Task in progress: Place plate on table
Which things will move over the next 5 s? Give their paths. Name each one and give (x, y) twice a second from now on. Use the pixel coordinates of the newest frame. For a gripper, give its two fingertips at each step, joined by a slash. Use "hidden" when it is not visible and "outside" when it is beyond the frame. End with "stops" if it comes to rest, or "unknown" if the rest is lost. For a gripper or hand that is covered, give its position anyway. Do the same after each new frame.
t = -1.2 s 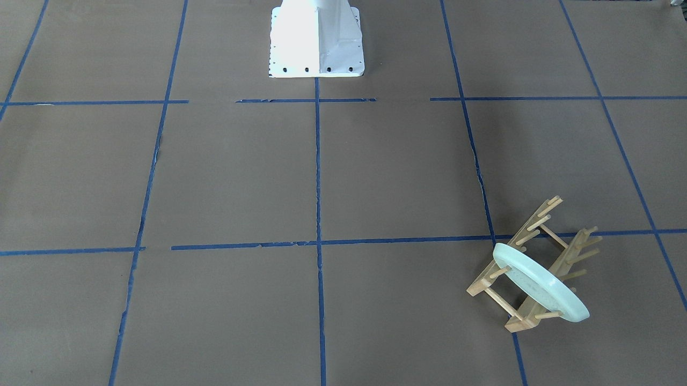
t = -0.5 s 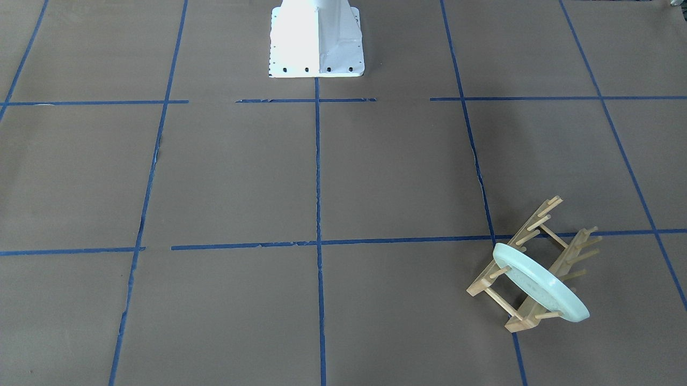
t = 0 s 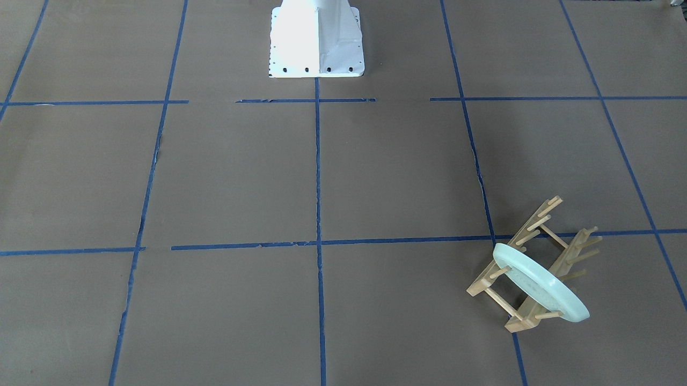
pale green plate: (540, 282) (540, 282) (540, 282) (540, 282) (540, 282) (537, 272) (532, 257) (528, 241) (497, 221) (451, 197) (406, 173)
robot's left gripper: outside outside (669, 236)/(638, 232) (637, 250)/(629, 260) (570, 278)/(577, 296) (560, 290)/(565, 304) (561, 296)/(561, 296) (572, 264)/(573, 265) (463, 226)/(463, 226) (386, 201)/(385, 202) (373, 191)/(373, 191)

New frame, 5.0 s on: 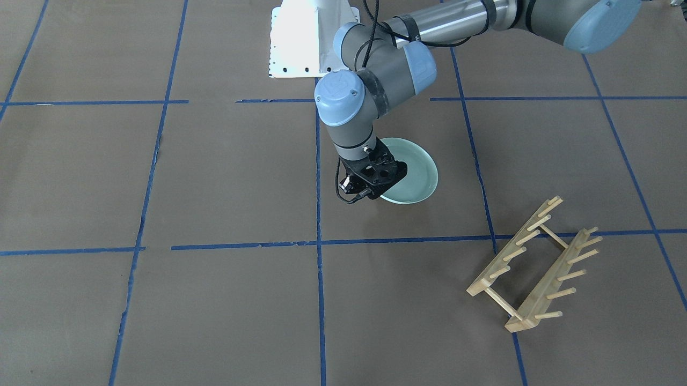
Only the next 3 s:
robot's left gripper: (373, 191)/(373, 192) (378, 187)/(376, 189) (427, 173)/(391, 182) (601, 199)/(549, 195) outside outside outside

